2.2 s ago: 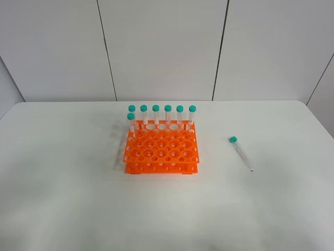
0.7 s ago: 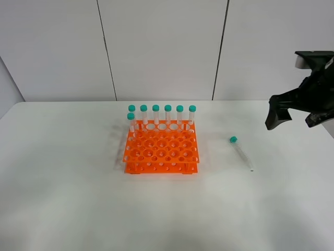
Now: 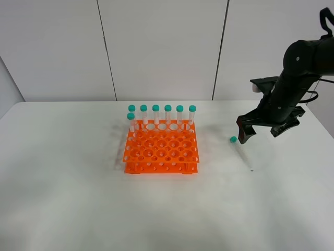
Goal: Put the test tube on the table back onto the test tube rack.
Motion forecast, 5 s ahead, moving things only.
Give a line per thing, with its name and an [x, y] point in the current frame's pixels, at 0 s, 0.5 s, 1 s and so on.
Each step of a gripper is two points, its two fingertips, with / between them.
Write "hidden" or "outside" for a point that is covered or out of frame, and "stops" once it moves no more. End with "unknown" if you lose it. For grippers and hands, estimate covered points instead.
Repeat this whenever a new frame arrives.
clear test tube with green cap: [242, 153] [242, 153] [242, 153] [242, 153] [242, 153] [242, 153] [248, 144] [261, 126] [274, 107] [252, 113] [189, 137]
right gripper: [242, 143]/[275, 136] [231, 148]/[262, 143] [234, 151]/[264, 146] [234, 156]/[264, 151] [233, 160]/[262, 155] [234, 161]/[259, 157] [242, 151]/[260, 150] [253, 130]/[268, 134] [264, 109]/[276, 118] [249, 123]/[261, 131] [194, 152]/[215, 164]

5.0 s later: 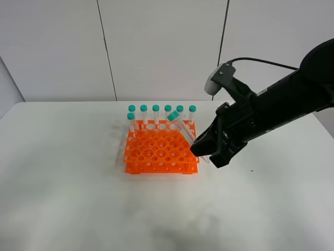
clear test tube with green cap: [189, 137] [186, 139] [181, 140] [176, 141] stops
left gripper: outside outside [52, 85]/[30, 95] [119, 86]/[98, 100] [165, 98]/[144, 111] [179, 104]/[158, 117] [178, 107]/[160, 118] [174, 109]/[162, 116] [173, 111]/[165, 116] stops
right gripper: [194, 152]/[215, 164] [190, 153]/[209, 164] [185, 154]/[204, 166] [180, 154]/[198, 167] [180, 153]/[197, 165] [179, 152]/[196, 165] [178, 151]/[195, 164] [176, 151]/[194, 163] [171, 155]/[197, 162] [186, 125]/[214, 128] [253, 110]/[293, 106]

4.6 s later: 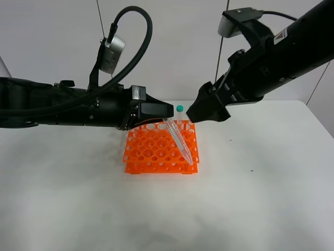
clear test tube with green cap: [177, 139] [177, 139] [177, 139] [177, 139] [177, 139] [175, 128] [171, 111] [157, 97] [112, 91] [128, 102] [145, 112]
left gripper: [173, 111]/[165, 116] [173, 111]/[165, 116] [173, 111]/[165, 116] [173, 111]/[165, 116] [173, 111]/[165, 116] [169, 98]/[161, 104] [163, 78]/[154, 85] [148, 68]/[142, 72] [112, 81]/[112, 72] [132, 92]/[131, 78] [156, 100]/[151, 89]
right gripper: [190, 117]/[218, 120] [266, 109]/[309, 104] [294, 127]/[333, 123] [316, 197]/[333, 204] outside outside outside outside outside outside outside

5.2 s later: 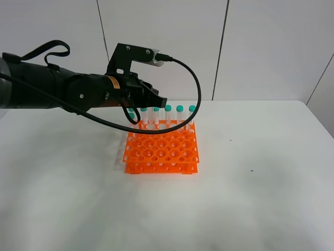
clear test tube with green cap: [150, 115] [146, 119] [146, 123] [146, 124] [145, 125] [145, 127] [145, 128] [145, 126] [145, 127] [145, 130] [144, 131]
left gripper: [165, 103]/[158, 94] [158, 107]/[151, 99] [160, 113]/[153, 104] [160, 115]/[153, 105] [159, 116]/[153, 106] [159, 120]/[153, 109] [159, 121]/[153, 111] [159, 117]/[152, 109] [159, 119]/[152, 111] [159, 124]/[152, 115] [158, 125]/[151, 116]

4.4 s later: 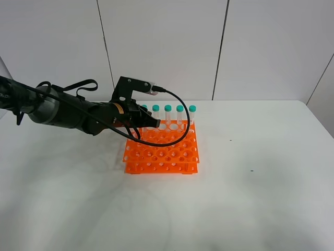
left gripper: [159, 123]/[152, 115] [158, 124]/[151, 116] [158, 125]/[151, 117] [159, 125]/[153, 117] [148, 104]/[154, 97] [121, 136]/[125, 121] [80, 157]/[80, 134] [37, 164]/[34, 135] outside outside outside

